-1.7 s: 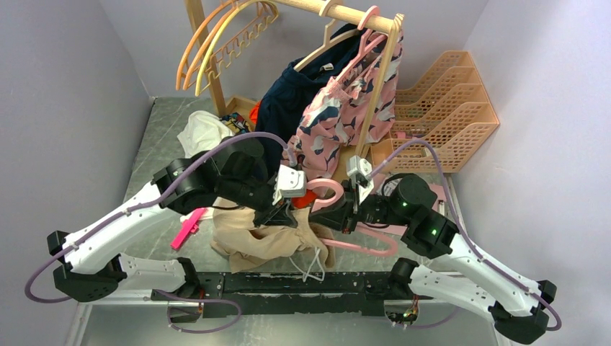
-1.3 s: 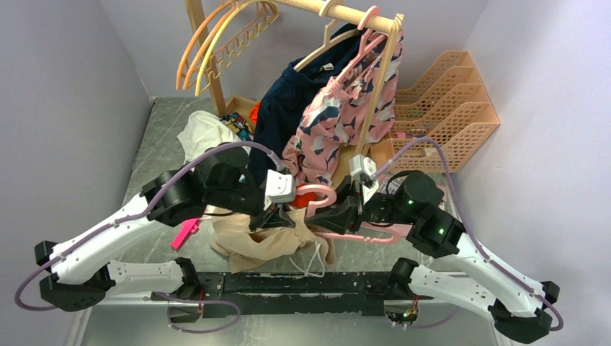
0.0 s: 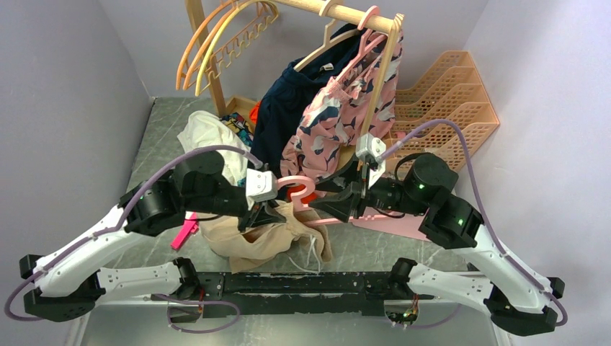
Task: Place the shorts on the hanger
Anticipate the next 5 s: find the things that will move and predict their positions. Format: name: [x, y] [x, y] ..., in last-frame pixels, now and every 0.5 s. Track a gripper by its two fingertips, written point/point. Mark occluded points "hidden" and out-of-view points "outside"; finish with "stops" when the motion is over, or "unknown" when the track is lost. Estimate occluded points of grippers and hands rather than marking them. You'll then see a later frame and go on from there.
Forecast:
pink plastic hanger: [301, 210] [301, 211] [302, 214] [303, 219] [302, 221] [302, 221] [305, 223] [306, 224] [302, 225] stops
robot's left gripper: [286, 216]/[286, 218] [284, 219]/[284, 221] [284, 220]/[285, 222] [291, 208]/[291, 228] [286, 197]/[286, 235] [278, 195]/[280, 232] [289, 210]/[289, 225] [294, 214]/[294, 228] [299, 210]/[296, 239] [279, 201]/[278, 240] [286, 207]/[287, 238]
robot's right gripper: [309, 201]/[312, 186] [296, 205]/[298, 190] [292, 201]/[292, 200] [294, 203]/[294, 202] stops

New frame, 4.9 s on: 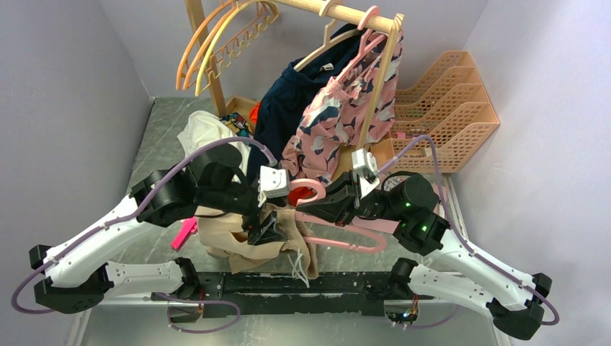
beige drawstring shorts: [258, 239] [258, 239] [259, 240] [259, 240] [258, 239] [254, 237] [235, 230] [227, 223] [227, 219] [228, 219] [235, 224]
pink plastic hanger: [302, 222] [303, 223] [304, 225] [305, 225] [305, 225] [297, 211] [259, 186] [241, 169] [238, 161] [238, 161] [244, 184]
robot's left gripper: [286, 207]/[287, 239] [290, 217]/[290, 231] [290, 207]/[291, 241] [279, 209]/[278, 237] [287, 225]/[287, 228] [282, 217]/[283, 219] [232, 193]/[233, 196] [225, 183]/[227, 185] [224, 175]/[225, 177] [225, 174]/[226, 176] [224, 198]/[224, 201]
robot's right gripper: [297, 203]/[297, 202] [297, 205]/[297, 204] [297, 208]/[297, 207] [300, 209]/[300, 208] [299, 210]/[299, 209] [299, 217]/[299, 192] [319, 207]/[329, 176] [295, 216]/[303, 199] [282, 215]/[292, 200] [284, 203]/[286, 202] [325, 176]/[325, 176]

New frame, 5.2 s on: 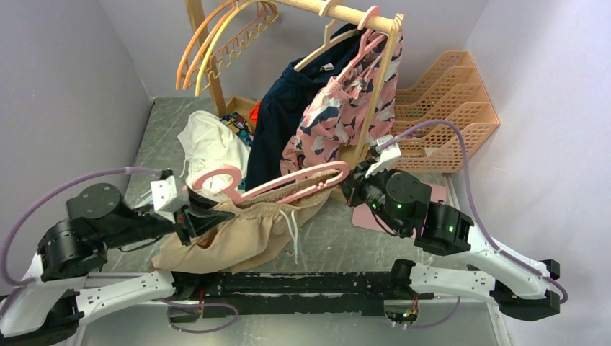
beige drawstring shorts: [241, 227] [242, 232] [250, 230] [261, 226] [297, 212] [294, 213] [291, 224] [284, 218] [278, 212] stops
pink plastic hanger: [248, 200] [250, 205] [255, 204] [268, 205] [279, 197] [274, 203] [278, 201] [276, 195] [272, 189] [269, 184] [274, 186]
robot's left gripper: [234, 209]/[235, 212] [235, 216]/[236, 218] [239, 212]/[240, 214] [257, 213]/[258, 214] [268, 205]/[269, 207] [264, 210]/[264, 212] [267, 207]/[267, 209] [255, 207]/[255, 209] [262, 197]/[263, 199] [259, 192]/[260, 194] [265, 194]/[266, 196]
robot's right gripper: [336, 172]/[336, 172] [347, 175]/[347, 175] [353, 171]/[353, 171] [339, 172]/[339, 171] [294, 155]/[294, 155] [304, 144]/[304, 144] [278, 185]/[294, 162] [310, 181]/[324, 160] [287, 188]/[304, 168] [278, 182]/[293, 169] [277, 168]/[277, 167]

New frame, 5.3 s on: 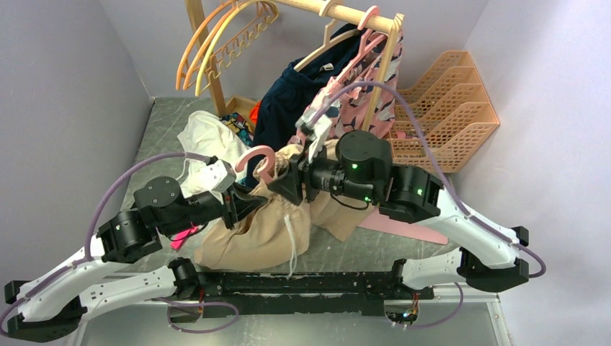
beige drawstring shorts: [282, 214] [284, 228] [286, 243] [286, 243] [282, 241] [282, 240] [282, 239] [282, 239] [286, 241] [291, 242] [296, 241]
pink plastic hanger: [277, 188] [282, 206] [287, 224] [286, 225] [282, 218] [284, 217] [286, 216] [285, 218] [287, 221] [294, 221] [302, 218]
robot's left gripper: [265, 195]/[266, 197] [266, 216]/[267, 218] [272, 228]/[273, 230] [270, 228]/[270, 230] [266, 223]/[267, 225] [267, 224]/[268, 226] [275, 219]/[275, 221] [274, 224]/[274, 226] [273, 225]/[273, 227] [275, 226]/[275, 228] [251, 202]/[257, 227]
robot's right gripper: [268, 185]/[278, 174] [309, 188]/[321, 162] [296, 209]/[305, 182] [301, 216]/[308, 191] [304, 222]/[311, 197] [304, 205]/[305, 205] [307, 184]/[307, 184] [295, 219]/[301, 197] [301, 209]/[310, 180] [281, 203]/[281, 202] [303, 200]/[303, 199]

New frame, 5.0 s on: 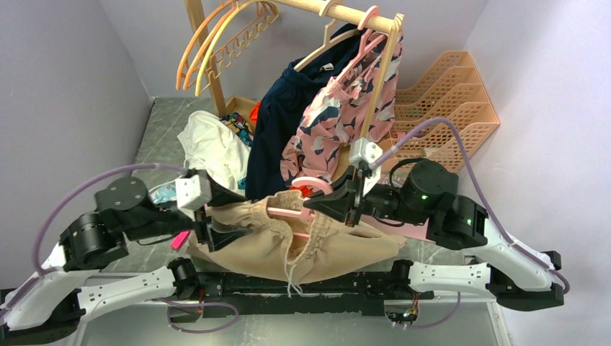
beige drawstring shorts: [296, 241] [300, 222] [306, 232] [307, 238] [307, 241] [296, 235] [282, 227] [274, 227] [270, 224] [271, 226] [279, 234]
pink plastic hanger: [303, 218] [313, 200] [311, 209] [308, 215] [306, 217] [289, 214] [270, 211] [261, 211] [255, 207] [260, 205] [274, 209]
robot's left gripper: [248, 199]/[254, 228] [202, 149]/[213, 193] [282, 176]/[283, 215] [292, 200]/[291, 229] [294, 216]/[294, 220] [284, 216]/[285, 218] [263, 210]/[263, 213] [255, 211]/[255, 213] [245, 209]/[246, 211] [242, 204]/[242, 206] [269, 213]/[269, 215]
robot's right gripper: [305, 199]/[305, 198] [328, 169]/[328, 167] [305, 194]/[305, 193] [303, 198]/[303, 197] [299, 200]/[300, 199] [294, 208]/[297, 192] [330, 195]/[340, 174] [337, 181]/[339, 179] [350, 176]/[351, 175] [360, 177]/[369, 150] [277, 207]/[282, 181]

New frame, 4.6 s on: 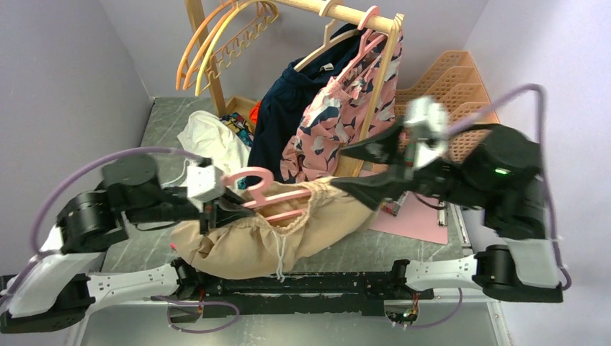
beige drawstring shorts: [272, 229] [282, 236] [287, 237] [293, 197] [312, 211] [318, 215] [320, 236] stops
pink plastic hanger: [264, 206] [278, 210] [283, 209] [319, 167] [320, 170] [322, 178] [311, 210] [314, 214] stops
robot's left gripper: [256, 208]/[257, 211] [269, 212]/[269, 214] [270, 208]/[271, 217] [148, 171]/[150, 236] [191, 162]/[198, 217] [194, 148]/[212, 194] [230, 162]/[239, 210] [269, 193]/[268, 234] [252, 199]/[251, 241] [269, 206]/[269, 223] [269, 213]/[269, 217]
robot's right gripper: [328, 179]/[336, 150] [278, 206]/[281, 184] [269, 203]/[269, 202] [324, 156]/[324, 154] [310, 153]/[310, 152] [307, 171]/[307, 169] [295, 206]/[295, 204] [299, 210]/[299, 209] [305, 208]/[305, 207] stops

